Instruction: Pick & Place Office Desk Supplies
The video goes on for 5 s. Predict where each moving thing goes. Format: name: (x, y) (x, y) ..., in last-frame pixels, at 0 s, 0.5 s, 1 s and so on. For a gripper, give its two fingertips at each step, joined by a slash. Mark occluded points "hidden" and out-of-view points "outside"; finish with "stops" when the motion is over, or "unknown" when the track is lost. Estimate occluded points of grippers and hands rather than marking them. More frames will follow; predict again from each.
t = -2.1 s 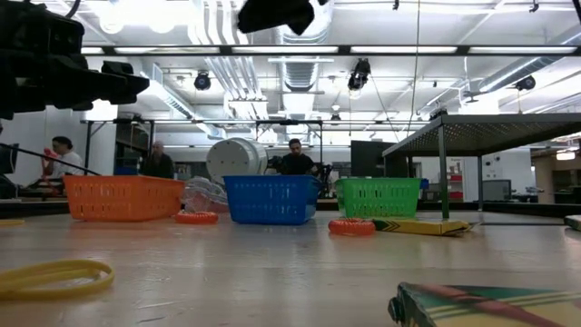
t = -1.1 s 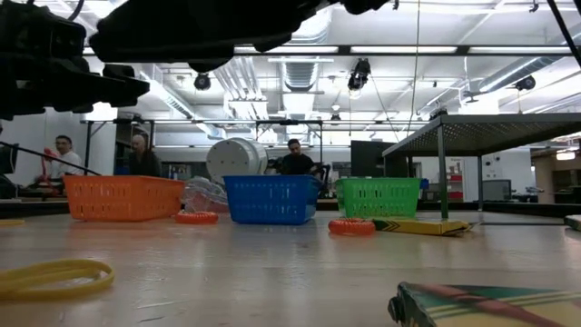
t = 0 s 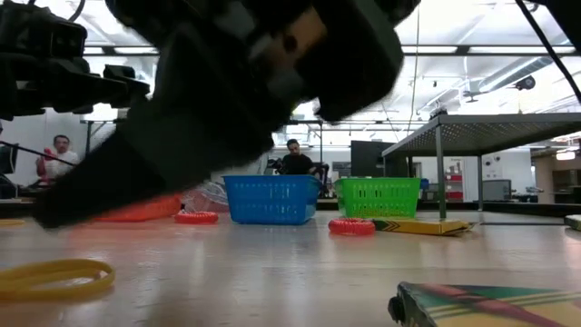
yellow rubber band: (44, 280) (45, 280) (45, 280) (46, 279) (48, 275) (64, 273) (83, 272) stops
robot's right gripper: (46, 200)/(45, 207) (55, 247)/(54, 252) (56, 247)/(55, 252) (47, 227)/(46, 232) (78, 256)/(76, 260) (146, 262)/(142, 265) (223, 259)/(215, 260) (168, 169)/(162, 173) (163, 249)/(154, 248) (187, 284)/(177, 283) (181, 288)/(177, 288)

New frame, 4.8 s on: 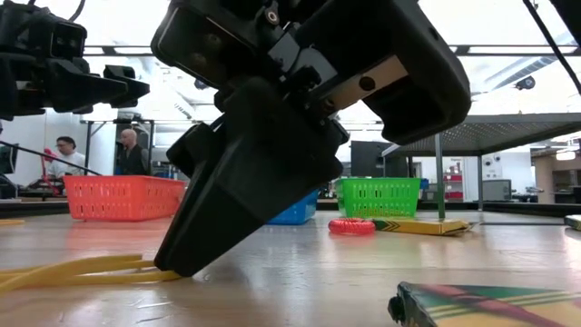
yellow rubber band: (83, 273) (82, 273) (106, 235) (193, 170) (269, 79) (318, 96) (342, 130) (359, 152) (373, 175) (376, 190) (374, 197)
robot's right gripper: (186, 287)/(176, 285) (180, 287)/(180, 287) (182, 170)/(182, 170) (206, 109)/(206, 109) (268, 9)/(268, 9) (318, 38)/(318, 38) (343, 77)/(343, 77) (355, 95)/(355, 95) (371, 135)/(371, 135) (378, 176)/(378, 176) (362, 170)/(363, 170)

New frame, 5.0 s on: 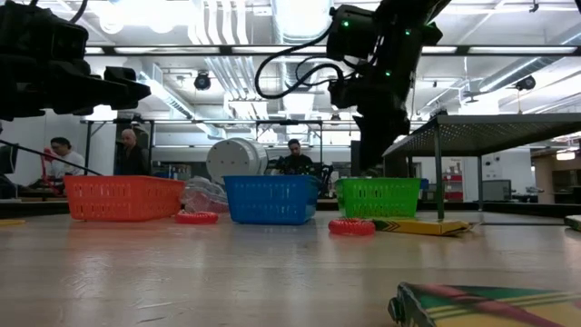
robot's left gripper: (149, 92)/(127, 92) (149, 92)/(127, 92) (149, 92)/(127, 92) (149, 92)/(127, 92) (149, 92)/(127, 92) (149, 92)/(127, 92) (149, 92)/(127, 92) (149, 92)/(127, 92) (160, 99)/(145, 102) (156, 115)/(147, 95) (127, 110)/(126, 88)
robot's right gripper: (362, 170)/(363, 170) (361, 169)/(364, 169) (338, 144)/(340, 144) (326, 46)/(328, 48) (380, 4)/(376, 12) outside/(416, 8) stops

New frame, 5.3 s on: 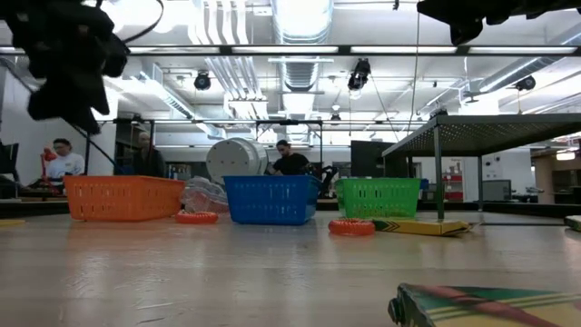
yellow rubber band: (5, 223) (5, 223) (5, 223) (5, 223) (5, 223) (3, 223) (9, 208) (58, 164) (156, 105) (208, 74) (262, 67)
robot's left gripper: (96, 132)/(105, 114) (1, 131)/(27, 125) outside/(16, 181) outside/(19, 217) outside/(7, 225) outside (5, 206)/(5, 206) (93, 132)/(93, 132) (170, 51)/(170, 51) (203, 4)/(203, 4) (265, 7)/(265, 7)

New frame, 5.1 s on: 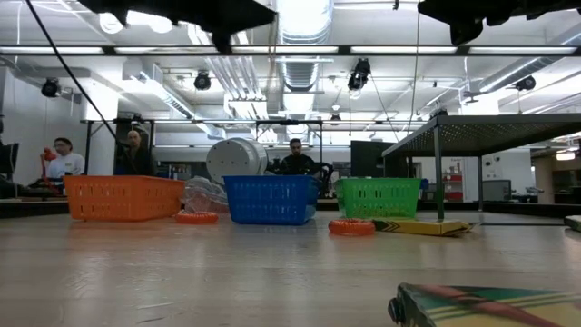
yellow rubber band: (273, 65) (328, 101) (378, 133) (374, 167) (373, 193) (374, 202) stops
robot's left gripper: (277, 16)/(277, 16) (335, 50)/(335, 50) (377, 86)/(377, 86) (373, 141)/(373, 141) (359, 172)/(359, 171) (358, 172)/(362, 169) (329, 134)/(336, 131) (235, 102)/(249, 95) (103, 100)/(124, 90) outside outside

